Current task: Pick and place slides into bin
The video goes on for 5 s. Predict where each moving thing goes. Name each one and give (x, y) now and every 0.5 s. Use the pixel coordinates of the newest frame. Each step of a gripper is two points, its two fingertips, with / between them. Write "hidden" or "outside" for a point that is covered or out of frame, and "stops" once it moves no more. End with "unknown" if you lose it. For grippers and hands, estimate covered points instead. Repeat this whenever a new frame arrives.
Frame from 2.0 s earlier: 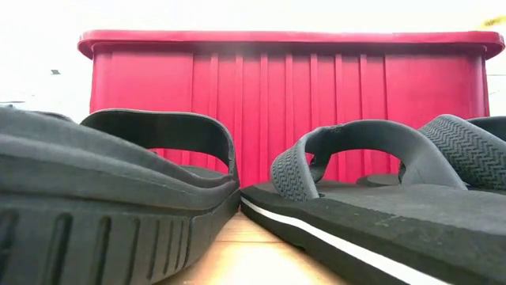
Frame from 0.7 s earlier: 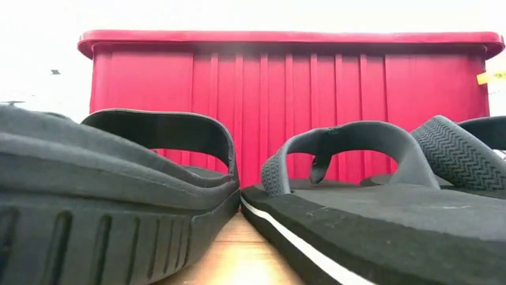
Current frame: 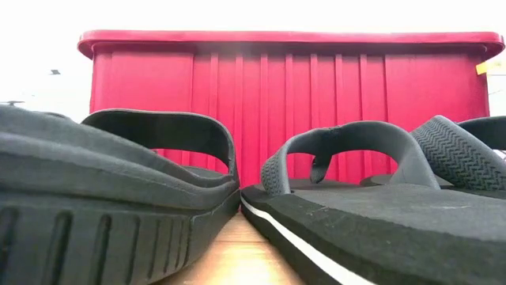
right gripper: outside outside outside outside outside outside (339, 13)/(353, 16) (341, 28)/(354, 31) (344, 48)/(356, 50) (338, 68)/(350, 69) (327, 87)/(341, 89)

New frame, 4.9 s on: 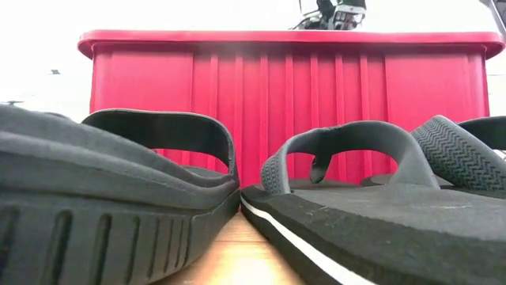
right gripper: (328, 84)/(342, 85) (323, 100)/(338, 101) (322, 114)/(338, 116) (327, 112)/(348, 113) (329, 98)/(355, 100) (328, 103)/(357, 105) (327, 103)/(356, 105) (326, 103)/(356, 105) (326, 103)/(356, 105) (325, 96)/(355, 97) (340, 56)/(367, 57)

